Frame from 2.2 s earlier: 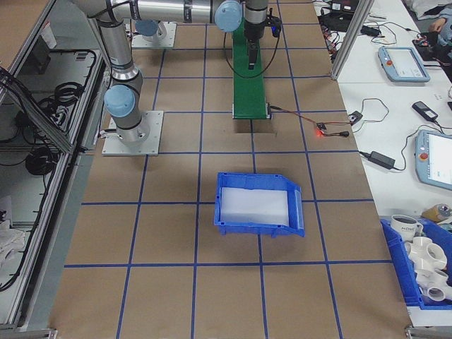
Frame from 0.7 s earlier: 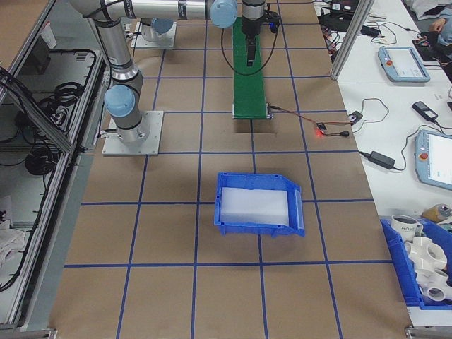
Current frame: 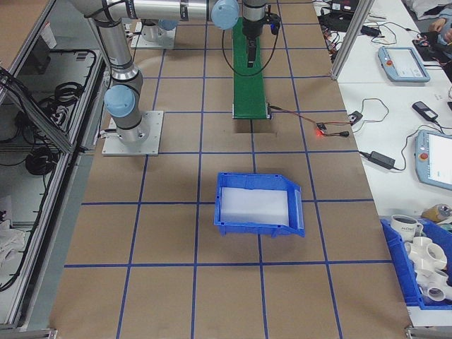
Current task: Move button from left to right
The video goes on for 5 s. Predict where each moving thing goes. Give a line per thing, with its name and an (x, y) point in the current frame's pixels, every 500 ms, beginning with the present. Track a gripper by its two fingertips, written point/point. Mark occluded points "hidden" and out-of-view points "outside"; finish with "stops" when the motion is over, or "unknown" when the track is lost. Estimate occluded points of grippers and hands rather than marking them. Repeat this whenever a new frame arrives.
robot's left gripper: outside outside outside outside outside outside outside outside outside (248, 8)/(248, 8) (246, 16)/(246, 16)

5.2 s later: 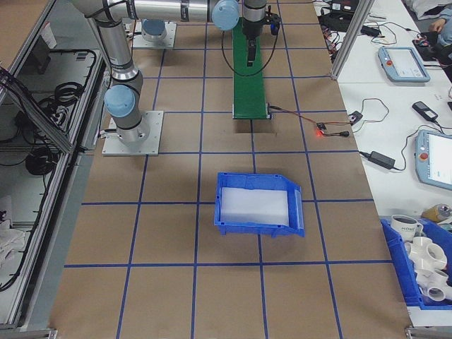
robot's left gripper: (248, 17)/(248, 18) (249, 11)/(250, 19) (243, 6)/(245, 14) outside outside stops
robot's right gripper: (249, 52)/(250, 66) (249, 52)/(249, 66) (249, 52)/(249, 66) (251, 52)/(252, 66) (263, 51)/(264, 67) (266, 52)/(266, 69) (263, 53)/(264, 70) (262, 52)/(262, 69) (258, 55)/(258, 72) (257, 65)/(257, 75) (252, 84)/(252, 84)

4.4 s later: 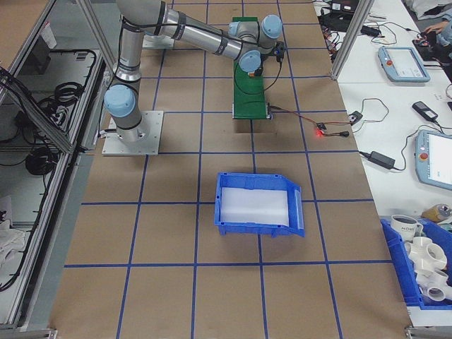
red and white push button: (254, 73) (256, 78) (258, 82) (257, 96) (250, 129) (243, 162) (245, 181) (251, 193) (257, 204) (263, 200) (270, 195)
robot's right gripper: (257, 61)/(257, 74) (253, 83)/(253, 83) (252, 86)/(252, 86) (262, 91)/(262, 91) (257, 125)/(257, 125) (240, 164)/(240, 164) (250, 190)/(250, 190) (256, 195)/(256, 195) (256, 196)/(256, 200) (253, 192)/(254, 205) (250, 191)/(252, 207)

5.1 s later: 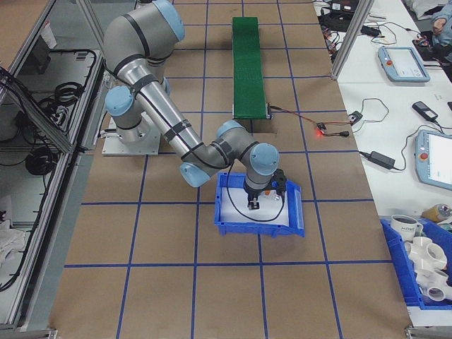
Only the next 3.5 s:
robot's right gripper: (250, 190)/(252, 207) (248, 168)/(250, 186) (262, 114)/(264, 129) (261, 56)/(261, 70) (257, 45)/(256, 59) stops

